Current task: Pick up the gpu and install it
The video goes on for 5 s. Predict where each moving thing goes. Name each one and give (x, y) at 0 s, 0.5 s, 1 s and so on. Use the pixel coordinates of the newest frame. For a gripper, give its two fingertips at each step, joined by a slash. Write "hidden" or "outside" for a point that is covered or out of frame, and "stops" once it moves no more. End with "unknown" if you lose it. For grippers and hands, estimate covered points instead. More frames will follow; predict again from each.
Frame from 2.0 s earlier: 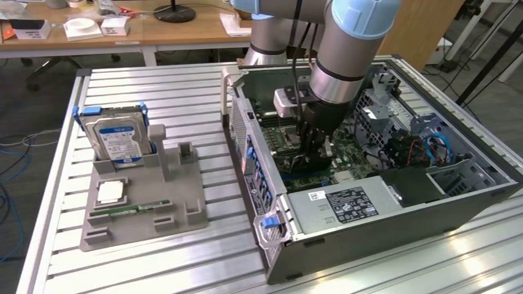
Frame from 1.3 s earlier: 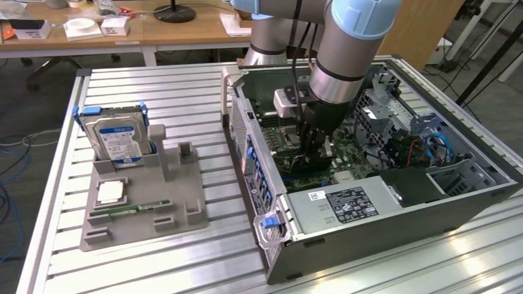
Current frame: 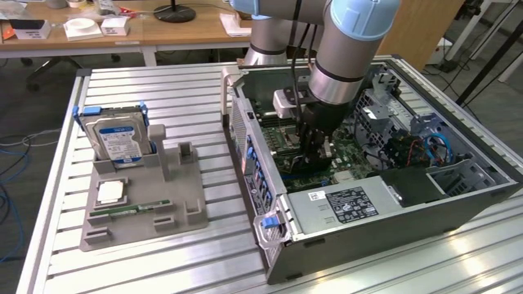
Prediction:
gripper: (301, 160)/(303, 166) (301, 160)/(303, 167) (301, 160)/(303, 167) (301, 160)/(303, 167) (301, 160)/(303, 167) (300, 159)/(304, 168) (300, 151)/(307, 167) (302, 143)/(310, 159) (304, 146)/(308, 156) (305, 149)/(307, 153) (306, 151)/(306, 151)

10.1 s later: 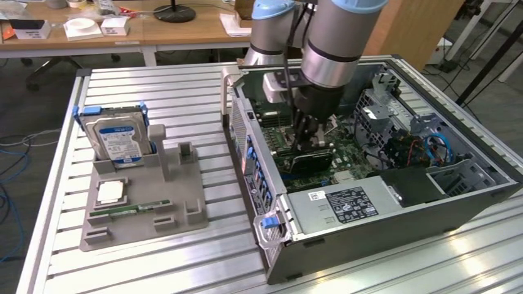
gripper: (296, 154)/(296, 154) (287, 154)/(287, 154) (281, 151)/(281, 151) (277, 150)/(277, 150) (273, 150)/(273, 150) (271, 150)/(271, 150) stops

